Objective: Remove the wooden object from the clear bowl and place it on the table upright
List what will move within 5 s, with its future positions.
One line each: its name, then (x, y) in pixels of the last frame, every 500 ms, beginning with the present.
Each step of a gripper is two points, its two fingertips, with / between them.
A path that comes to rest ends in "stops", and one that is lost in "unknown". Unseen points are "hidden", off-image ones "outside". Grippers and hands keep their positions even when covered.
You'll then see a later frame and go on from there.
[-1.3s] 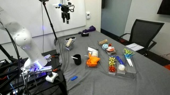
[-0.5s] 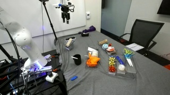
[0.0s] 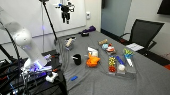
gripper: (68, 23)/(64, 22) (68, 23)/(64, 22) (67, 25)/(66, 25) (70, 28)/(71, 27) (70, 31)/(72, 29) (71, 33)/(73, 30) (71, 34)/(73, 32) (70, 36)/(73, 34) (68, 38)/(72, 37) (69, 38)/(73, 38) (68, 39)/(72, 39)

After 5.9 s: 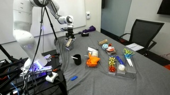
wooden block: (69, 43) (69, 43) (69, 43) (68, 41) (69, 37) (72, 35) (75, 32) (79, 31) (81, 34) (80, 37) (79, 38)
gripper: (68, 40)/(72, 41) (69, 41)/(71, 41) (69, 40)/(70, 41) (69, 39)/(70, 39) (70, 35)/(71, 35) (72, 31)/(73, 31) (75, 29)/(77, 29) (79, 30)/(80, 29) (81, 32)/(82, 31) (79, 35)/(81, 35) (79, 37)/(80, 36)

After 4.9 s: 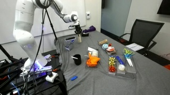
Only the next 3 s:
gripper: (79, 36)/(80, 36) (79, 37)/(80, 37) (79, 37)/(80, 37) (79, 37)/(80, 37) (78, 38)/(81, 36) (76, 37)/(80, 35) (75, 32)/(79, 30)

